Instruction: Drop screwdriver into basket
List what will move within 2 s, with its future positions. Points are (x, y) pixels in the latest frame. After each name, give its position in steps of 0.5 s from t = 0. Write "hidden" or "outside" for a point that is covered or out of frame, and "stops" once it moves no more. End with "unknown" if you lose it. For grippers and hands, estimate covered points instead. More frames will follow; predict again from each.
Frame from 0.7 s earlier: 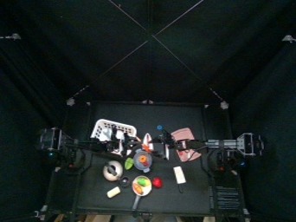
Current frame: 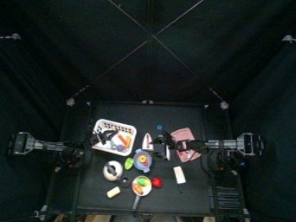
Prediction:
orange-handled screwdriver: (122, 139) (119, 140) (118, 139) (117, 138) (116, 140)

